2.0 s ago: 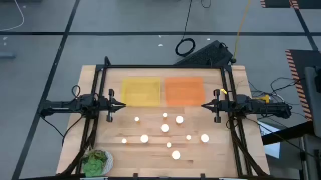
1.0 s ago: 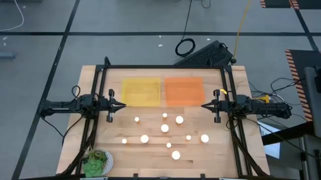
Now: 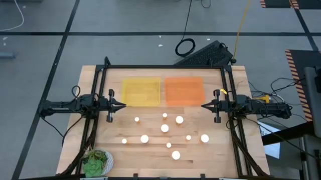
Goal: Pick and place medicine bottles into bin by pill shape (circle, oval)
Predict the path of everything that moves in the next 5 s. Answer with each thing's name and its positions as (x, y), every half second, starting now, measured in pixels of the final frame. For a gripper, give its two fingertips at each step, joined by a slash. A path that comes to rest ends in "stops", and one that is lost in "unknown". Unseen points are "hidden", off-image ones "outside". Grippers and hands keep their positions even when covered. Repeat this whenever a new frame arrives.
robot's left gripper: (126, 106)/(126, 107) (126, 106)/(126, 107) (126, 106)/(126, 107) (126, 106)/(126, 107) (126, 106)/(126, 107) (126, 106)/(126, 107) (126, 106)/(126, 107) (126, 104)/(126, 105) (125, 99)/(125, 101) (131, 94)/(131, 95) (133, 96)/(133, 97)
robot's right gripper: (201, 107)/(201, 107) (201, 107)/(201, 107) (201, 107)/(201, 107) (201, 107)/(201, 107) (201, 107)/(201, 107) (201, 107)/(201, 107) (201, 107)/(201, 107) (201, 107)/(201, 107) (201, 107)/(201, 107) (201, 105)/(201, 105) (207, 96)/(207, 96)

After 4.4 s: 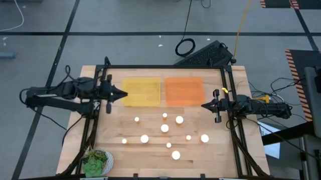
robot's left gripper: (129, 94)/(129, 95) (133, 96)/(133, 97) (133, 96)/(133, 98) (135, 98)/(135, 99) (141, 108)/(141, 110) (143, 111)/(143, 118) (140, 113)/(140, 124) (140, 115)/(139, 125) (138, 114)/(137, 123) (138, 115)/(138, 123) (138, 116)/(138, 120)
robot's right gripper: (201, 106)/(201, 106) (206, 99)/(206, 99) (205, 87)/(205, 87) (192, 93)/(192, 93) stops

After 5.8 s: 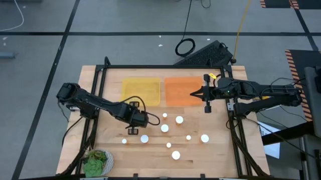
robot's left gripper: (139, 116)/(139, 121) (138, 109)/(138, 113) (135, 91)/(136, 95) (130, 80)/(131, 84) (129, 79)/(130, 83) (130, 83)/(131, 86) (131, 81)/(133, 85) (130, 80)/(133, 86) (131, 77)/(135, 84) (138, 88)/(142, 96) (141, 95)/(143, 104)
robot's right gripper: (190, 94)/(190, 94) (190, 94)/(190, 94) (190, 94)/(190, 94) (191, 94)/(191, 94) (191, 94)/(191, 94) (190, 93)/(190, 93) (190, 94)/(190, 94) (191, 94)/(191, 94) (188, 96)/(188, 96) (187, 102)/(187, 102) (182, 119)/(182, 117)

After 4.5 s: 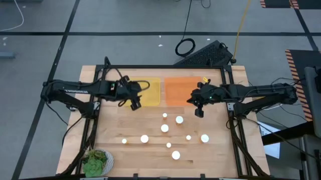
large amber pill bottle with white cap: (179, 121) (179, 121) (179, 121) (179, 121) (179, 120) (180, 114) (184, 95) (190, 83) (194, 82) (196, 84) (196, 85)
robot's left gripper: (138, 88)/(142, 96) (141, 95)/(143, 104) (141, 96)/(143, 105) (141, 98)/(143, 106) (141, 98)/(143, 106) (141, 98)/(143, 106) (141, 98)/(143, 106) (141, 98)/(144, 106) stops
robot's right gripper: (187, 102)/(187, 102) (182, 119)/(182, 117) (177, 124)/(178, 115) (177, 125)/(178, 116) (177, 123)/(178, 116) (178, 119)/(178, 112) (183, 96)/(185, 90) (188, 80)/(192, 75) (192, 82)/(196, 77) (193, 82)/(197, 78) (194, 84)/(199, 79)

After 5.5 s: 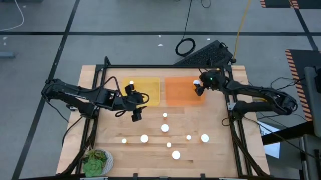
large amber pill bottle with white cap: (165, 129) (165, 129) (165, 129) (165, 129) (165, 129) (165, 129) (165, 129) (165, 129) (166, 125) (170, 114) (174, 96)
robot's left gripper: (145, 97)/(147, 106) (145, 99)/(147, 107) (144, 104)/(146, 112) (143, 104)/(144, 113) (142, 105)/(144, 113) (143, 104)/(144, 113) (143, 104)/(144, 112) (143, 104)/(144, 112) (143, 104)/(144, 112) (143, 105)/(145, 113) (142, 110)/(144, 119)
robot's right gripper: (194, 83)/(199, 77) (189, 87)/(192, 81) (177, 108)/(177, 98) (170, 129)/(166, 119) (165, 133)/(161, 124) (164, 135)/(161, 125) (165, 134)/(161, 124) (164, 132)/(161, 125) (166, 130)/(163, 123) (170, 116)/(168, 109) (172, 98)/(172, 91)

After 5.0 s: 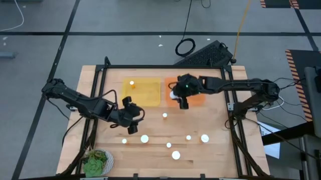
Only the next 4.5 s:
large amber pill bottle with white cap: (174, 96) (179, 89) (184, 83) stops
robot's left gripper: (142, 110)/(144, 119) (141, 112)/(143, 121) (141, 111)/(143, 120) (142, 109)/(144, 118) (142, 109)/(144, 118) (142, 109)/(144, 118) (144, 111)/(146, 120) (143, 120)/(145, 129) (129, 134)/(129, 143) (126, 137)/(126, 146)
robot's right gripper: (172, 98)/(172, 91) (178, 84)/(180, 77) (180, 84)/(182, 79) (181, 85)/(183, 79) (182, 84)/(184, 79) (181, 86)/(183, 80) (180, 82)/(183, 75) (188, 82)/(190, 74) (188, 85)/(190, 77) (188, 85)/(190, 77)

